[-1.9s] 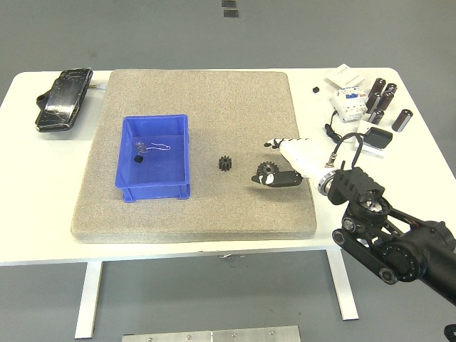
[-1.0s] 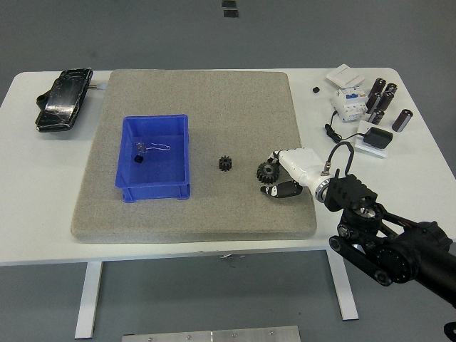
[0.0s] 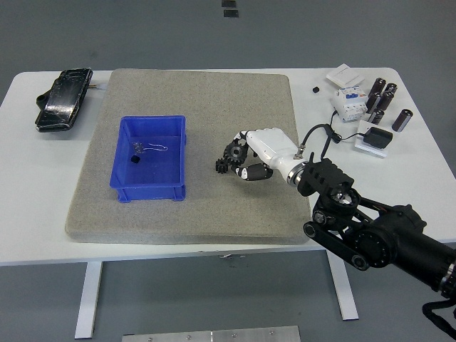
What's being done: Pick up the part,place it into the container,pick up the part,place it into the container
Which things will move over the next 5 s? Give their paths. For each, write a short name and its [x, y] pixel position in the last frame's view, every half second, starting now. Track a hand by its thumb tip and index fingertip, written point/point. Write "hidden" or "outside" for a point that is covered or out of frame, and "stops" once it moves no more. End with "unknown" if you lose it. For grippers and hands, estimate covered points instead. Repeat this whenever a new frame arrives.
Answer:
large black gear: [235, 153] [175, 143] [177, 148] [172, 157] [165, 153] [162, 161] [159, 175] stops
small black gear: [222, 166] [222, 166] [222, 166] hidden [222, 166] [222, 166] [222, 166] [222, 166] [222, 166] [223, 160] [189, 146]
blue plastic bin: [150, 159] [150, 159] [150, 159] [154, 158] [159, 158] stops
white and black robot hand: [233, 167]/[234, 142] [176, 158]/[172, 130] [174, 161]/[171, 132] [159, 166]/[157, 128] [171, 149]/[174, 112] [208, 161]/[213, 128] [213, 177]/[216, 146] [214, 179]/[216, 150] [223, 174]/[220, 157] [225, 168]/[219, 152] [193, 153]/[184, 137]

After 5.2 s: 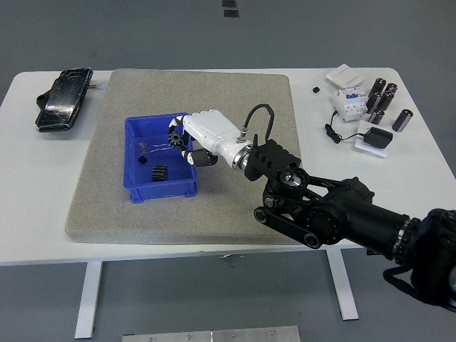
small black gear: [175, 140] [173, 161] [173, 175] stops
white and black robot hand: [180, 148]/[170, 131] [173, 163]/[166, 136] [161, 157]/[158, 115] [187, 120]/[192, 79] [243, 106]/[254, 74] [293, 115]/[306, 91] [312, 124]/[321, 106] [318, 117]/[325, 101] [323, 111]/[331, 95] [326, 108]/[332, 93] [325, 110]/[329, 96]

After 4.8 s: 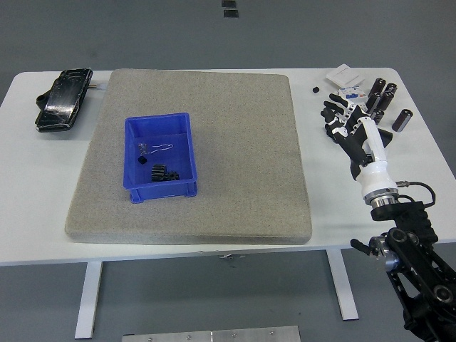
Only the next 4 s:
white and black robot hand: [326, 110]/[330, 95] [324, 110]/[328, 97] [325, 113]/[328, 98] [318, 109]/[321, 97] [318, 109]/[322, 96] [319, 109]/[321, 97] [319, 109]/[319, 98] [316, 108]/[319, 95] [322, 100]/[328, 84]

